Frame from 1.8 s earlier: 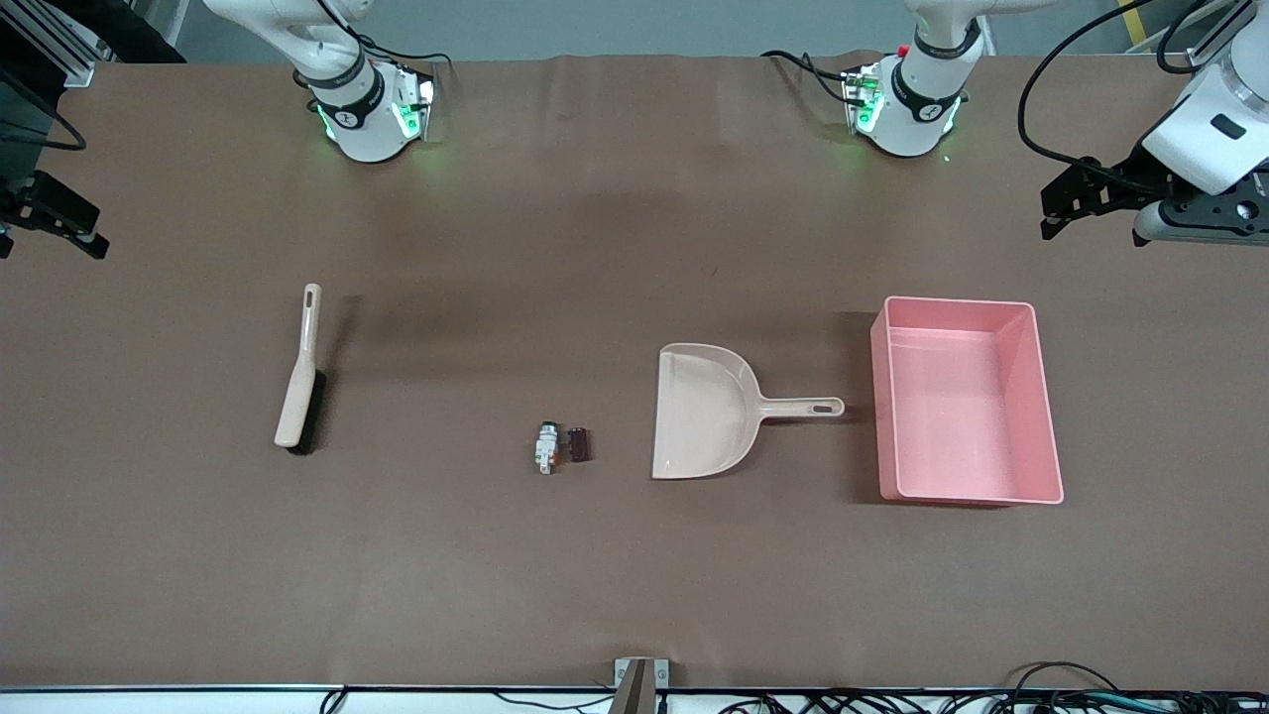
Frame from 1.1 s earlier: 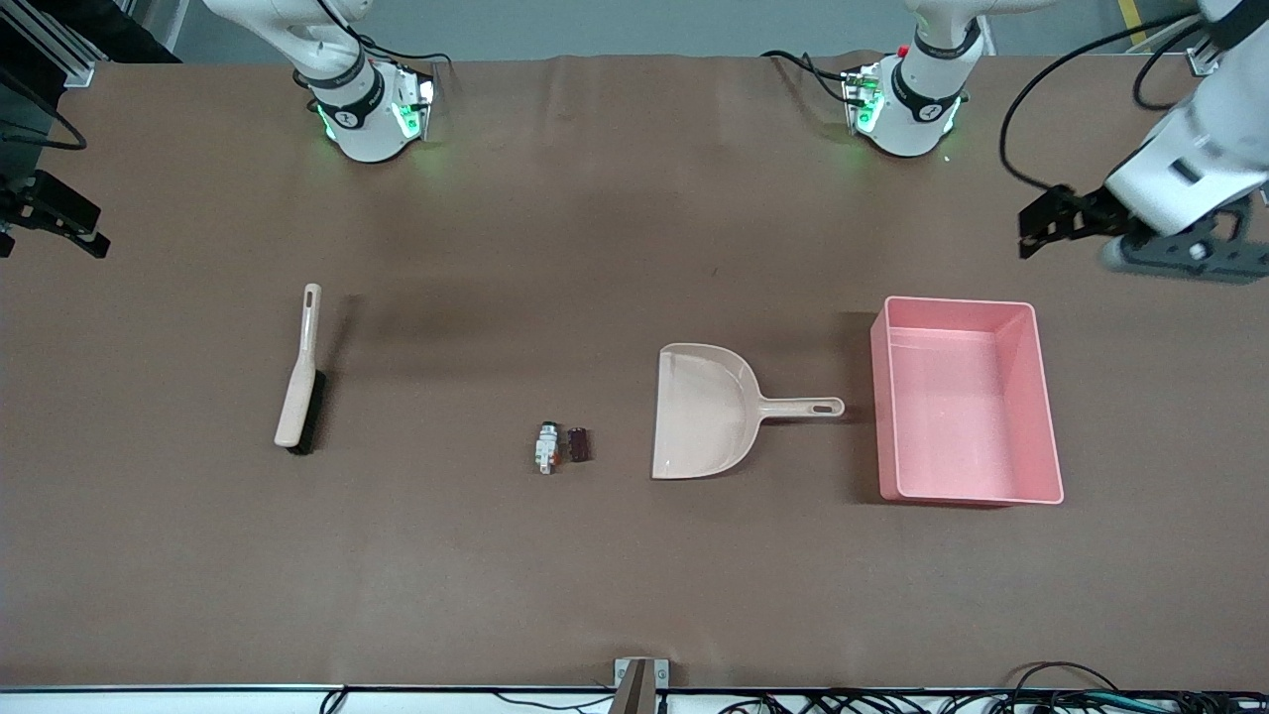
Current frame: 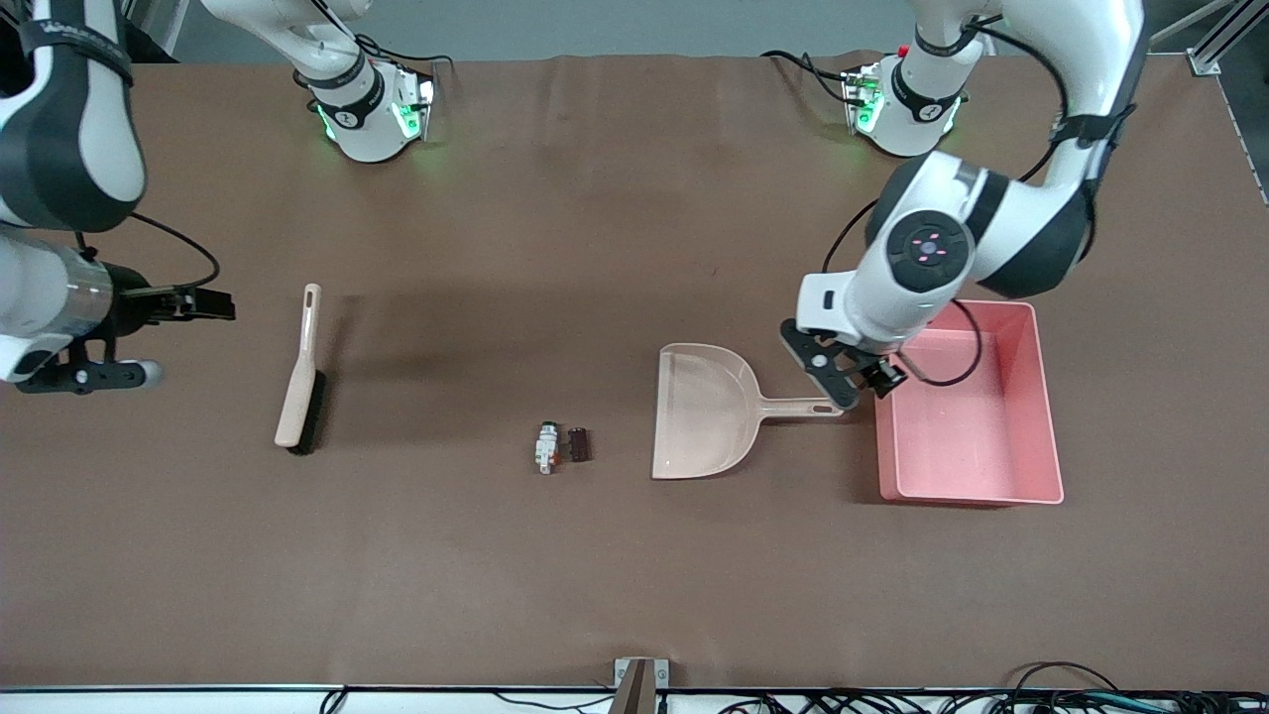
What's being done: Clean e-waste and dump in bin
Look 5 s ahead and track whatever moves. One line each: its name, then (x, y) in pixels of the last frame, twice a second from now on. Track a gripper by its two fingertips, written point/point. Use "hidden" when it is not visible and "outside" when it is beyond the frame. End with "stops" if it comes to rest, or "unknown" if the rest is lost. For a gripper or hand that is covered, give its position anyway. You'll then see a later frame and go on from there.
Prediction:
beige hand brush: (303, 375) (303, 375) (303, 375) (303, 375) (304, 375) (305, 375) (372, 377) (434, 386) (496, 395) (537, 400) (566, 396)
white and green electronic part: (547, 448) (547, 448) (547, 448) (547, 448) (547, 448) (547, 448) (547, 448) (547, 448) (547, 448) (558, 450) (582, 449)
robot's left gripper: (826, 340)/(863, 384) (800, 359)/(817, 405) (791, 377)/(800, 420) (776, 385)/(781, 427) (775, 390)/(776, 429) (773, 398)/(774, 433) (774, 406)/(774, 427) (777, 408)/(778, 426) (769, 403)/(768, 421) (759, 413)/(759, 431) (756, 414)/(756, 432)
robot's right gripper: (158, 315)/(228, 311) (181, 364)/(246, 362) (232, 381)/(288, 381) (266, 386)/(317, 387) (282, 389)/(319, 390) (292, 390)/(315, 390) (357, 393)/(380, 393) (435, 399)/(458, 400) (488, 412)/(510, 414) (526, 415)/(549, 417) (554, 412)/(577, 414)

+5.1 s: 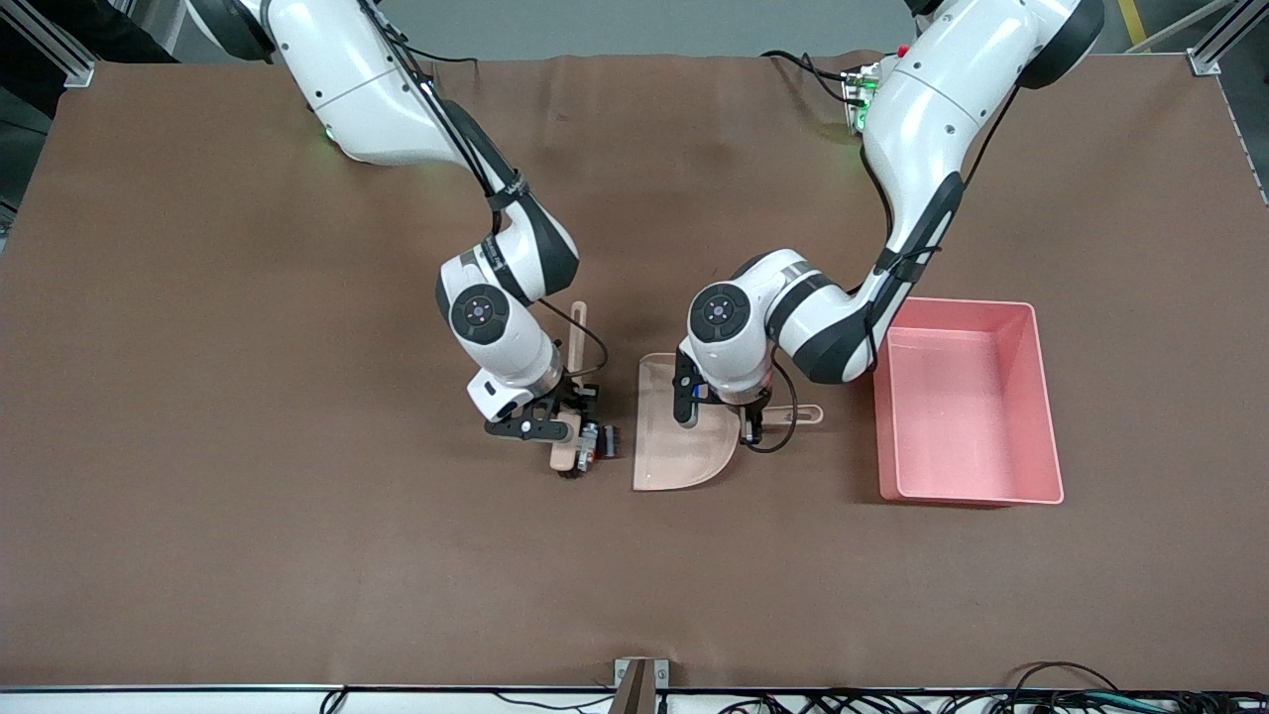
beige hand brush: (571, 395) (616, 382) (661, 369) (594, 397) (472, 417) (347, 401) (307, 385) (304, 379) stops
beige dustpan: (702, 420) (698, 422) (694, 424) (691, 437) (673, 446) (696, 453) (827, 456) (1021, 432) (1076, 411) (1093, 401) (1072, 412)
white and green electronic part: (587, 448) (630, 442) (672, 437) (666, 452) (647, 459) (672, 467) (803, 470) (995, 448) (1046, 429) (1047, 419) (1007, 430)
dark cylindrical capacitor: (609, 442) (654, 450) (700, 458) (689, 463) (681, 476) (711, 487) (849, 489) (1037, 469) (1078, 443) (1073, 427) (1035, 434)
robot's left gripper: (754, 413)/(754, 431) (748, 415)/(748, 434) (745, 414)/(746, 433) (744, 424)/(745, 442) (723, 438)/(725, 457) (746, 438)/(749, 458) (899, 435)/(906, 458) (1095, 423)/(1101, 446) (1150, 400)/(1156, 422) (1167, 393)/(1170, 415) (1166, 400)/(1168, 422)
robot's right gripper: (559, 410)/(582, 411) (602, 396)/(625, 398) (651, 377)/(673, 379) (592, 410)/(615, 412) (468, 437)/(492, 439) (325, 414)/(349, 418) (295, 397)/(318, 399) (293, 392)/(315, 395) (259, 398)/(309, 404) (176, 374)/(238, 380) (93, 298)/(167, 302)

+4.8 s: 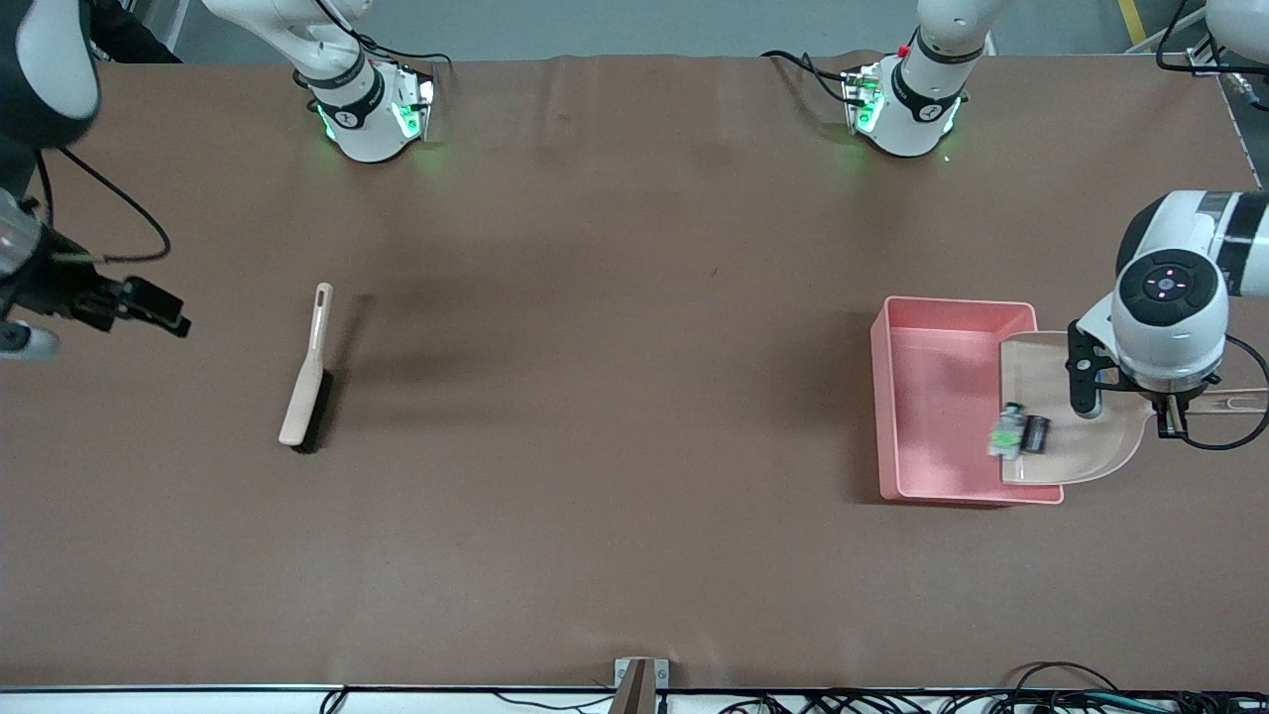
beige dustpan: (1095, 407) (1032, 422) (970, 437) (887, 440) (787, 434) (709, 424) (700, 407) stops
white and green electronic part: (1007, 430) hidden hidden hidden hidden (908, 460) stops
dark cylindrical capacitor: (1035, 434) hidden hidden hidden hidden (972, 484) (972, 484) (972, 484) (972, 484) (972, 484) hidden
robot's left gripper: (1169, 398)/(1172, 421) (1162, 408)/(1163, 431) (1106, 420)/(1116, 444) (918, 434)/(925, 457) (789, 428)/(793, 448) (766, 417)/(768, 437) (754, 401)/(754, 420) (750, 394)/(750, 412) (745, 379)/(747, 419) (764, 387)/(784, 440) (847, 428)/(904, 473)
robot's right gripper: (117, 328)/(187, 333) (33, 281)/(113, 287) outside/(66, 272) outside/(60, 274) outside/(64, 274) outside/(58, 270) outside/(64, 269) outside/(64, 269) outside/(82, 263) (6, 255)/(93, 261) (7, 255)/(94, 260)

